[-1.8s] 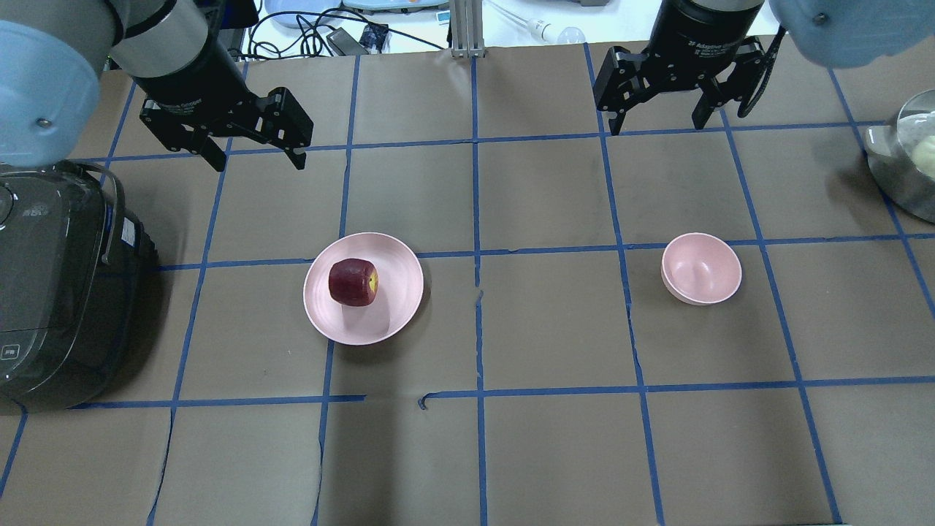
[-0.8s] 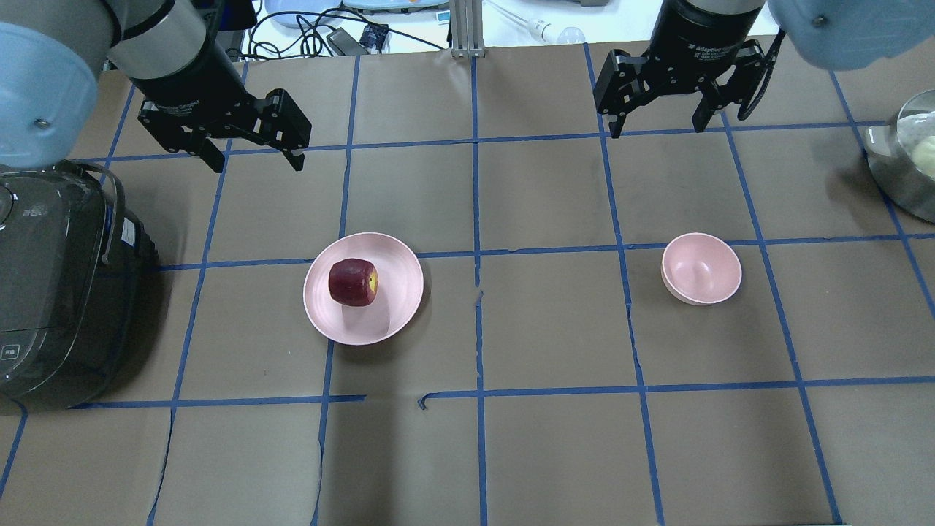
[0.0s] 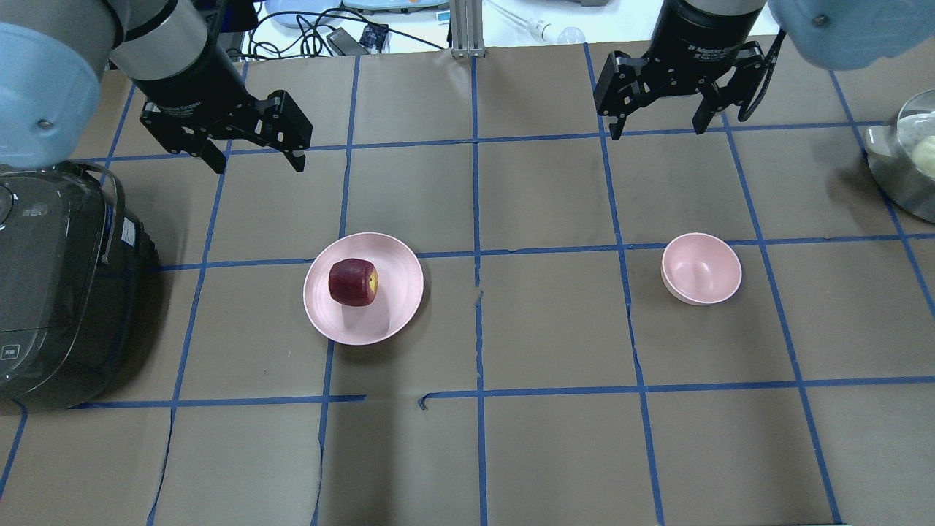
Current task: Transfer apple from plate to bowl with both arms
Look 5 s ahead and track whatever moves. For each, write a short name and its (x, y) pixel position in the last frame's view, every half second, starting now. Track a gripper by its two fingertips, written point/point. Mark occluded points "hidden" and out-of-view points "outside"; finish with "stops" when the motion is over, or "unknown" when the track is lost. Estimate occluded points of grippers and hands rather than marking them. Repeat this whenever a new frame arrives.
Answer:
dark red apple: (352, 282) (352, 282) (352, 282) (352, 282) (352, 282) (352, 282) (352, 282) (352, 282) (354, 282) (356, 282) (360, 253)
small pink bowl: (701, 269) (701, 269) (701, 269) (701, 269) (701, 269) (701, 269) (701, 269) (701, 269) (701, 265) (700, 262) (653, 246)
robot's left gripper: (226, 168)/(299, 165) (228, 169)/(301, 166) (223, 167)/(297, 165) (223, 167)/(296, 165) (224, 166)/(297, 164) (241, 181)/(311, 179) (292, 223)/(351, 222) (319, 265)/(372, 265) (327, 281)/(377, 281) (341, 283)/(378, 284) (342, 252)/(380, 252)
robot's right gripper: (617, 132)/(694, 128) (618, 133)/(694, 129) (617, 133)/(694, 129) (617, 133)/(694, 129) (617, 133)/(694, 129) (619, 138)/(695, 134) (647, 204)/(710, 204) (698, 234)/(754, 237) (705, 251)/(748, 250) (729, 260)/(732, 260) (692, 244)/(695, 245)

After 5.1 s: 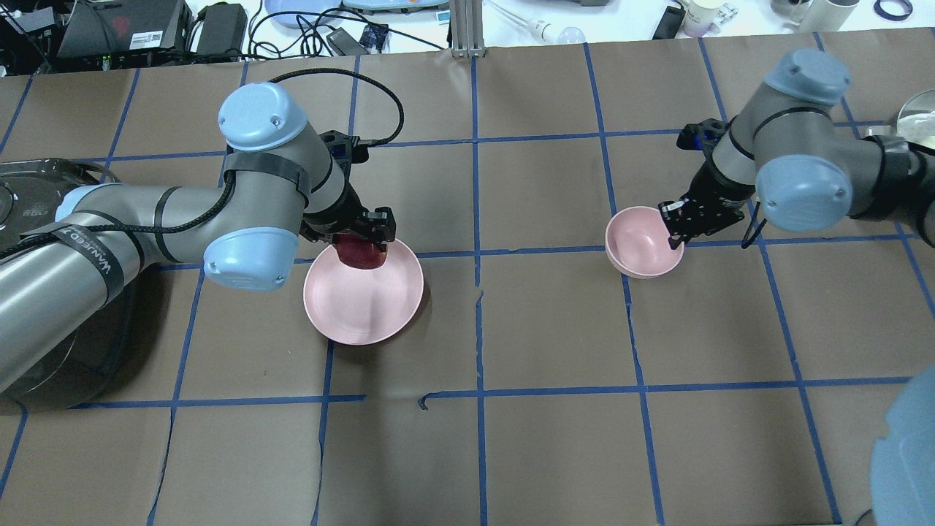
dark red apple: (361, 247) (375, 248) (394, 249) (436, 251) (491, 248) (539, 248) (552, 265) (556, 276) stops
small pink bowl: (644, 243) (592, 262) (555, 276) stops
robot's left gripper: (344, 248)/(382, 247) (362, 245)/(402, 243) (374, 249)/(415, 246) (416, 256)/(455, 245) (474, 254)/(512, 237) (522, 252)/(559, 233) (536, 270)/(572, 254) (534, 278)/(572, 263) (524, 260)/(577, 240) (443, 228)/(501, 221) (285, 192)/(351, 188)
robot's right gripper: (675, 243)/(677, 243) (597, 265)/(600, 265) (581, 263)/(600, 261) (591, 212)/(651, 206) (628, 177)/(702, 167) (632, 151)/(711, 143) (632, 136)/(713, 141) stops

